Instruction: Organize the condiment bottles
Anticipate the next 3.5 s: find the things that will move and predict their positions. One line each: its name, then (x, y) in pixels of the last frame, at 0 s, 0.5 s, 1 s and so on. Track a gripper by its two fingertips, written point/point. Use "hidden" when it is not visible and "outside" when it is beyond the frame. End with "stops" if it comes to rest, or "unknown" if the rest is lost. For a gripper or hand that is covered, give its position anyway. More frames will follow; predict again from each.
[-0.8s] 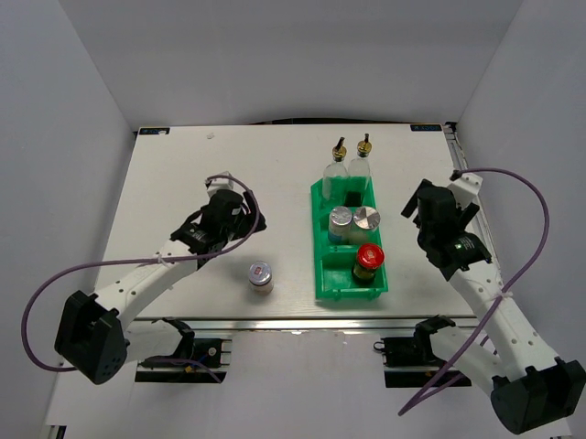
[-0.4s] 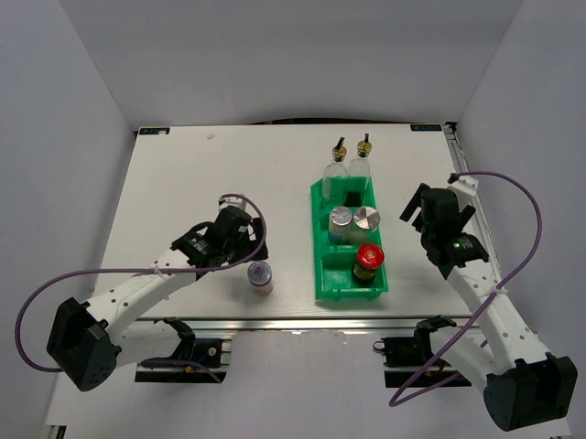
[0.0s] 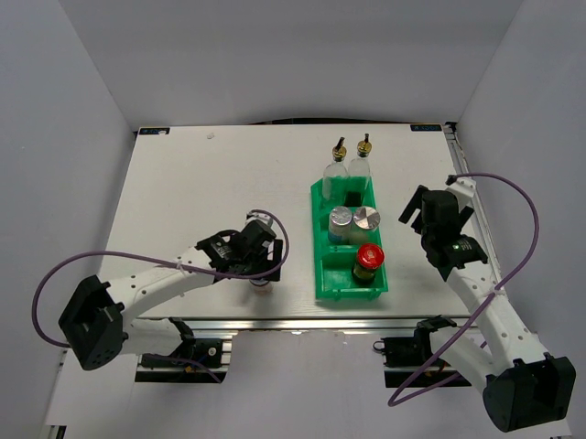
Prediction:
small spice jar with silver labeled lid: (261, 278) (261, 278) (298, 263) (326, 269) (336, 273) stops
robot's left gripper: (249, 270)/(277, 273) (252, 270)/(274, 275) (288, 245)/(310, 253) (322, 256)/(340, 270) (331, 258)/(350, 272) (328, 257)/(348, 273) (320, 240)/(346, 258) (180, 206)/(210, 191)

